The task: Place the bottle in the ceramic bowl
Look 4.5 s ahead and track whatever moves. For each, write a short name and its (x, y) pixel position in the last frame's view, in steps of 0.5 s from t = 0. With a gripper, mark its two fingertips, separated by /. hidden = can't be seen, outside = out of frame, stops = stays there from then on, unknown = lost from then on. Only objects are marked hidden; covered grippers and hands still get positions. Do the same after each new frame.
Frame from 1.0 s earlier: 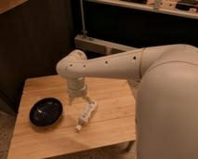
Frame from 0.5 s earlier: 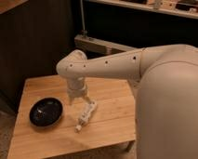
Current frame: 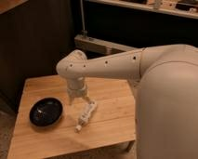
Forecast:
white plastic bottle: (87, 116) (87, 116) (87, 116) (87, 116) (86, 116) (86, 116) (84, 116) (68, 101) (49, 93) (42, 94)
robot's right gripper: (70, 103)/(89, 102) (70, 103)/(89, 102) (70, 104)/(89, 102) (78, 108)/(96, 109) (80, 113)/(97, 115) (81, 114)/(96, 117) (82, 112)/(85, 113) (68, 100)/(69, 100) (48, 92)/(49, 92) (38, 97)/(45, 96)

